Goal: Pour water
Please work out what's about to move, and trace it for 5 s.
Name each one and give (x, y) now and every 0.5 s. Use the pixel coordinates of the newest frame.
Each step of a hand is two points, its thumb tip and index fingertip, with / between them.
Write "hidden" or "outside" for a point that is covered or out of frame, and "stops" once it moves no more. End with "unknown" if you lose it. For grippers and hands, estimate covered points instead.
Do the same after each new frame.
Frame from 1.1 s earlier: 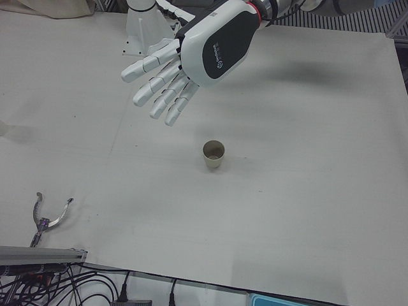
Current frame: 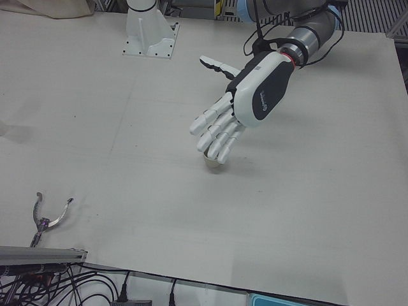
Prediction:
beige paper cup: (214, 154) (214, 154) (214, 154) (214, 154) (214, 154) (213, 154) (211, 152) (209, 151) (206, 147) (204, 143) (202, 139)
right robot hand: (201, 59)/(191, 131) (216, 81)/(207, 143) (231, 102)/(223, 156) (233, 117)/(227, 167) (227, 125)/(221, 174) (218, 130)/(210, 178) (211, 131)/(202, 178) (204, 133)/(193, 177) (205, 131)/(192, 167) (205, 128)/(190, 156) (206, 126)/(189, 146)

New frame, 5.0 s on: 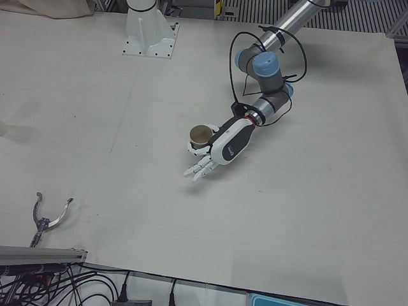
beige paper cup: (202, 139) (193, 126) (188, 120) (188, 119) (189, 120) (189, 120) (190, 121) stops
right robot hand: (206, 126)/(189, 145) (196, 113)/(179, 132) (191, 106)/(174, 126) (191, 105)/(174, 124) (191, 105)/(175, 125) (192, 106)/(175, 125) (193, 106)/(176, 127) (194, 107)/(177, 128) stops

